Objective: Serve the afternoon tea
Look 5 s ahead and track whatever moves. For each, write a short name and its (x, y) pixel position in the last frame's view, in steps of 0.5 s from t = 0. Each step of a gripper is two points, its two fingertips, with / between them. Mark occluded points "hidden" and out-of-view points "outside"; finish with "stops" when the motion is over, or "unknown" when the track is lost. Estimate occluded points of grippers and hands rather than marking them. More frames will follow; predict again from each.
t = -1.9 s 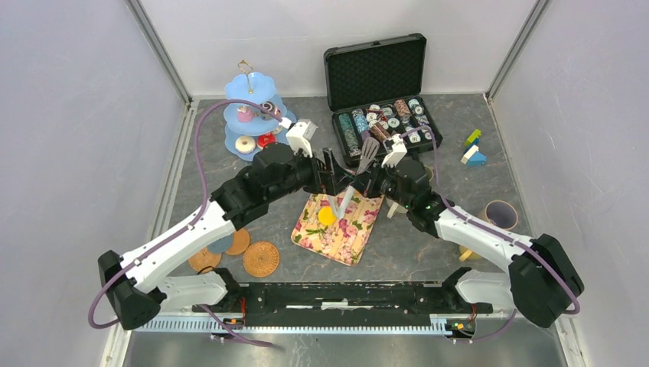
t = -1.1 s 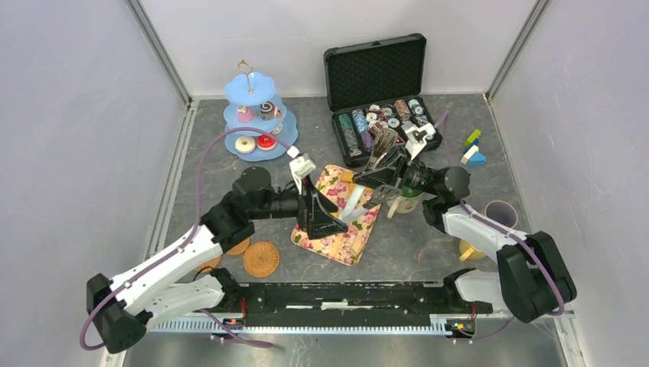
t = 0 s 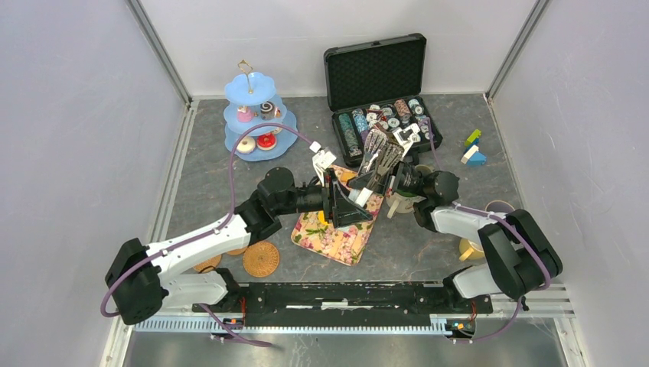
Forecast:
serving tongs with white handle: (371, 171) (348, 180) (316, 208) (317, 213) (326, 210) (335, 204) (339, 203) (340, 203) (341, 204) (332, 204) (318, 206)
robot's left gripper: (367, 204)/(372, 215) (346, 203)/(355, 211) (299, 229)/(316, 233) (299, 246)/(315, 249) (319, 232)/(333, 235) (334, 227)/(346, 228) (324, 224)/(344, 224) (330, 224)/(346, 220) (336, 222)/(347, 216) (336, 220)/(341, 217) (315, 211)/(325, 210)
robot's right gripper: (348, 182)/(348, 182) (356, 182)/(353, 174) (367, 185)/(380, 178) (365, 198)/(378, 190) (354, 206)/(352, 201) (346, 196)/(346, 196) (341, 194)/(341, 194) (341, 194)/(341, 194) (343, 196)/(343, 196) (340, 199)/(340, 199) (355, 202)/(357, 197)

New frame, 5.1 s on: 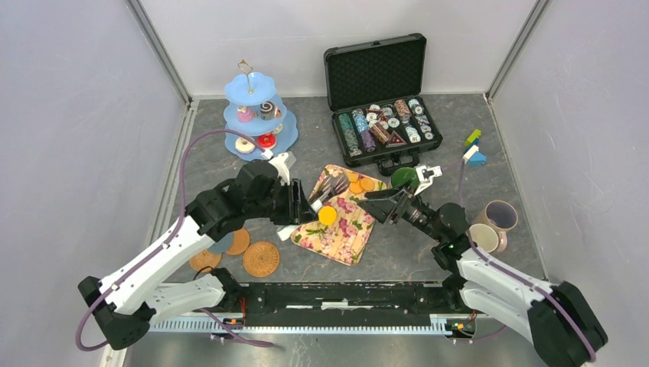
serving tongs with white handle: (314, 206) (302, 231) (306, 224) (312, 219) (319, 215) (324, 211) (326, 208) (327, 207) (328, 208) (325, 210) (319, 214)
robot's left gripper: (306, 217)/(317, 218) (292, 242)/(306, 245) (295, 232)/(308, 236) (299, 230)/(311, 234) (307, 221)/(320, 227) stops
robot's right gripper: (358, 201)/(365, 194) (361, 202)/(374, 192) (361, 204)/(375, 194) (362, 206)/(375, 196) (362, 206)/(375, 196) (362, 206)/(376, 196) (364, 206)/(377, 196) stops

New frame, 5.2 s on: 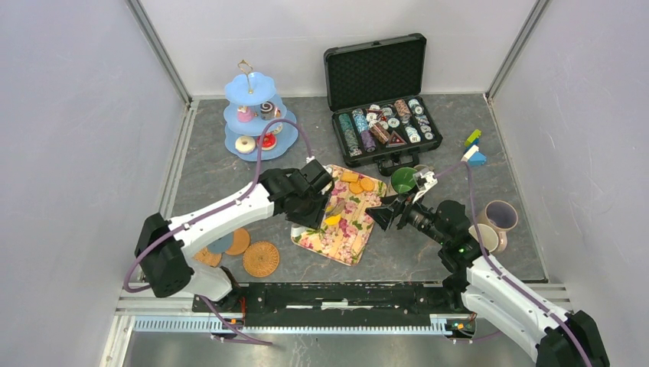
serving tongs with white handle: (316, 216) (305, 213) (296, 212) (294, 209) (291, 207) (289, 204) (281, 206) (283, 216) (294, 229) (304, 230) (309, 228)
robot's left gripper: (304, 222)/(319, 227) (273, 206)/(288, 208) (276, 211)/(294, 208) (271, 213)/(296, 205) (269, 203)/(292, 194) (271, 199)/(288, 193) (268, 200)/(283, 195) (276, 214)/(291, 212) (291, 228)/(306, 228) (298, 229)/(314, 230) (305, 228)/(322, 231)

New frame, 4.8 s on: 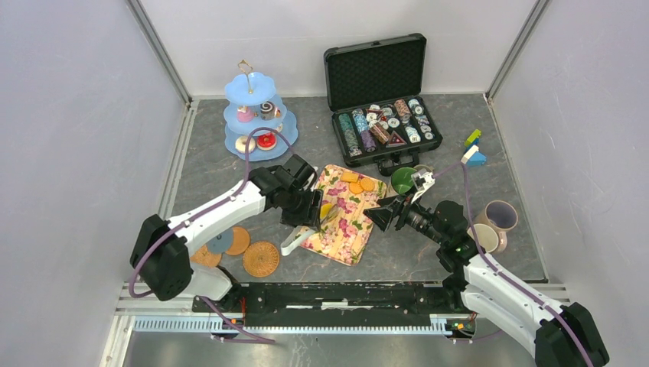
serving tongs with white handle: (308, 228) (309, 227) (309, 225) (308, 220) (301, 196) (278, 154) (260, 139) (258, 135) (255, 133) stops
round yellow pastry: (327, 211) (327, 211) (326, 210) (324, 204) (323, 198) hidden hidden hidden hidden hidden hidden
robot's left gripper: (302, 228)/(319, 230) (305, 227)/(322, 230) (306, 225)/(321, 228) (305, 224)/(319, 227) (299, 185)/(315, 188) (264, 155)/(281, 155) (252, 140)/(268, 139) (247, 144)/(262, 142) stops

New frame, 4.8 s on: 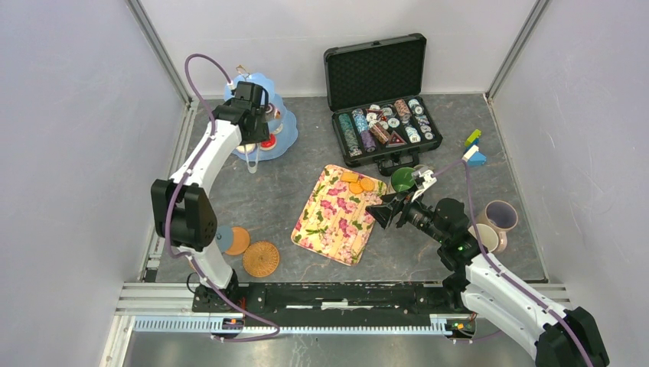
serving tongs with white handle: (253, 133) (248, 141) (275, 184) (308, 197) (330, 191) (335, 190) (336, 192) (335, 194) (335, 197) (333, 196) (317, 182)
rectangular orange biscuit: (349, 176) (349, 176) (349, 176) (349, 176) (349, 176) (349, 176) (350, 177) (351, 178) (351, 178) (348, 177) (332, 161)
robot's left gripper: (244, 142)/(262, 139) (242, 146)/(261, 143) (261, 183)/(278, 183) (309, 193)/(325, 196) (330, 188)/(346, 191) (332, 188)/(348, 191) (332, 190)/(348, 193) (330, 192)/(347, 195) (330, 195)/(347, 198) (330, 194)/(345, 197) (309, 182)/(325, 184)
robot's right gripper: (366, 207)/(381, 197) (367, 207)/(381, 197) (369, 199)/(386, 188) (376, 189)/(399, 177) (385, 184)/(412, 172) (390, 185)/(418, 174) stops

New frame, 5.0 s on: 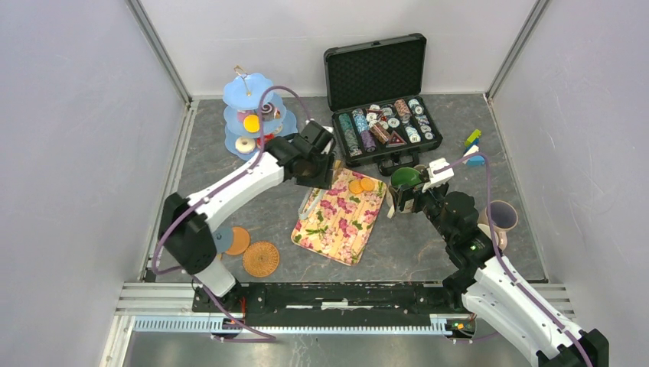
serving tongs with white handle: (320, 187) (267, 128) (262, 114) (263, 109) (263, 110) (262, 112) (262, 114) (289, 144) (333, 191) (348, 196) (351, 198)
rectangular orange biscuit: (336, 166) (279, 98) hidden hidden hidden hidden hidden hidden (262, 95) stops
robot's left gripper: (313, 184)/(329, 187) (258, 127)/(276, 126) (250, 117)/(268, 117) (249, 115)/(266, 115) (250, 115)/(267, 115) (250, 115)/(269, 115) (254, 113)/(272, 113) (287, 148)/(302, 149) (332, 192)/(346, 199) (340, 194)/(353, 204) (343, 193)/(355, 203)

